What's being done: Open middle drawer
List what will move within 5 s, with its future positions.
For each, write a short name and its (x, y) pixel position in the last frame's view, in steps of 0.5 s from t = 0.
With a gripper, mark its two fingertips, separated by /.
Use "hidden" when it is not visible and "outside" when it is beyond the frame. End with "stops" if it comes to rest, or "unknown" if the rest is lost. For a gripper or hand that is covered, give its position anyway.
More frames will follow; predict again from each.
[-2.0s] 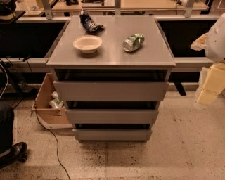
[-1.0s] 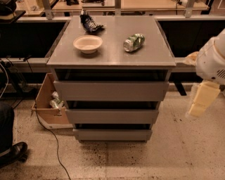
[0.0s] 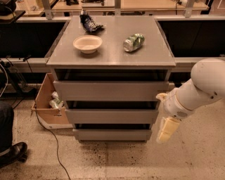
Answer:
robot gripper: (156, 96)/(159, 142) (153, 99)/(155, 144) (146, 105)/(146, 146) (137, 110)/(136, 147) (131, 111)/(129, 144) (131, 108)/(127, 141) (131, 105)/(126, 137) (134, 103)/(127, 132) (137, 103)/(128, 130) (137, 108)/(130, 128) (136, 113)/(132, 123)

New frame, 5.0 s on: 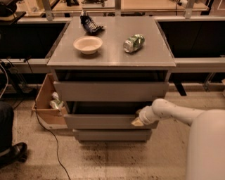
gray drawer: (112, 115) (112, 117) (112, 118) (112, 118) (112, 118) (112, 118) (112, 118) (112, 118) (112, 119) (111, 122) (112, 124)
robot gripper: (136, 113)/(132, 123) (136, 115)/(132, 134) (138, 119)/(134, 147) (136, 131)/(134, 146) (135, 133)/(134, 141) (137, 119)/(134, 142) (139, 112)/(135, 143) (137, 117)/(134, 138) (136, 120)/(134, 131) (135, 127)/(135, 135) (137, 132)/(136, 138)

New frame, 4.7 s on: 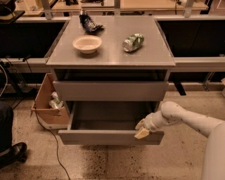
robot gripper: (135, 129)/(135, 137) (137, 133)/(137, 139) (138, 134)/(138, 138) (139, 129)/(139, 138) (142, 112)/(141, 142) (139, 117)/(138, 130) (137, 118)/(136, 123) (136, 118)/(135, 120) (135, 118)/(134, 120) (132, 123)/(132, 124) (130, 127)/(129, 129)

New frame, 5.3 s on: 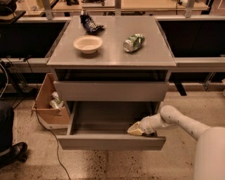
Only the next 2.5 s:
gray drawer: (112, 126) (112, 127) (112, 128) (112, 129) stops
robot gripper: (128, 130)/(128, 132) (128, 133)/(128, 135) (129, 136)/(129, 138) (135, 135)/(135, 137) (147, 130)/(147, 132) (160, 125)/(160, 127)

